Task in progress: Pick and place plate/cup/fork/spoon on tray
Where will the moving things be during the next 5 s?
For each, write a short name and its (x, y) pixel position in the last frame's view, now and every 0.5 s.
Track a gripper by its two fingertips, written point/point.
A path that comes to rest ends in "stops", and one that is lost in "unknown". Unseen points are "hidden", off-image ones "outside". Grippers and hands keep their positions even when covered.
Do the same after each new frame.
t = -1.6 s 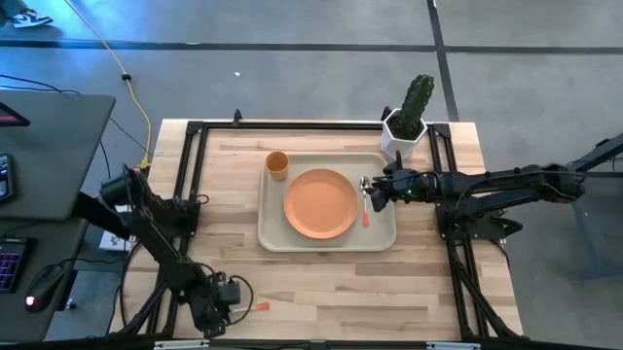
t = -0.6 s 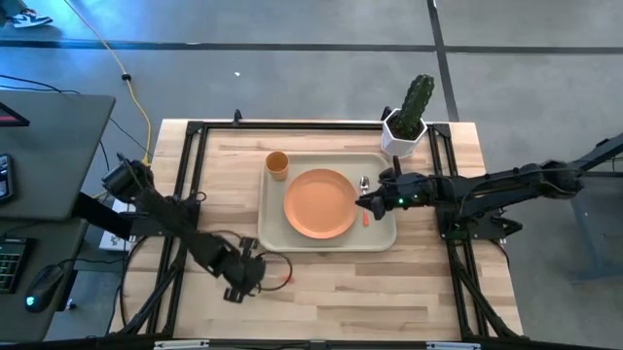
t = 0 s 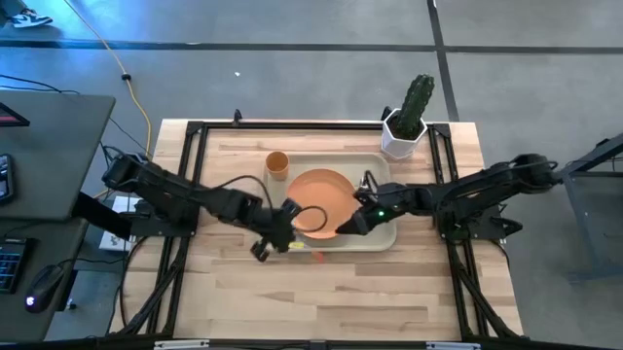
fork with orange handle: (305, 240) (319, 232) (329, 221) (333, 206) (344, 198) (367, 198) (379, 199) stops
robot's left gripper: (292, 238)/(291, 238) (308, 224)/(308, 224) (318, 218)/(318, 218) (320, 204)/(318, 207) (313, 179)/(312, 188) (319, 149)/(320, 158) (312, 134)/(314, 143) (305, 131)/(309, 139) (273, 117)/(277, 125) (256, 119)/(259, 125) (248, 138)/(249, 139)
robot's right gripper: (338, 231)/(340, 229) (319, 233)/(322, 228) (320, 228)/(323, 224) (321, 210)/(321, 210) (333, 193)/(333, 193) (363, 192)/(363, 192) (374, 199)/(374, 199) (376, 200)/(378, 201) (374, 194)/(379, 195) (368, 157)/(370, 156) (387, 148)/(387, 148)

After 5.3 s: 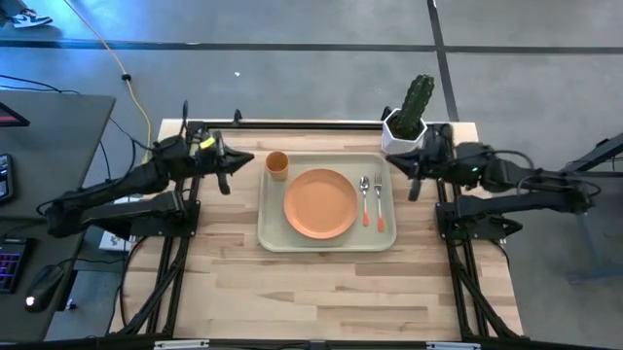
robot's left gripper: (254, 154)/(254, 154) (251, 156)/(251, 156) (242, 167)/(242, 167) (238, 167)/(238, 167) (235, 167)/(235, 167) (240, 173)/(240, 173) (245, 190)/(245, 190) stops
robot's right gripper: (388, 156)/(388, 156) (405, 168)/(405, 168) (410, 167)/(410, 167) (394, 181)/(394, 181) (407, 182)/(407, 182) (398, 191)/(398, 191) (394, 193)/(394, 193) (393, 201)/(393, 201) stops

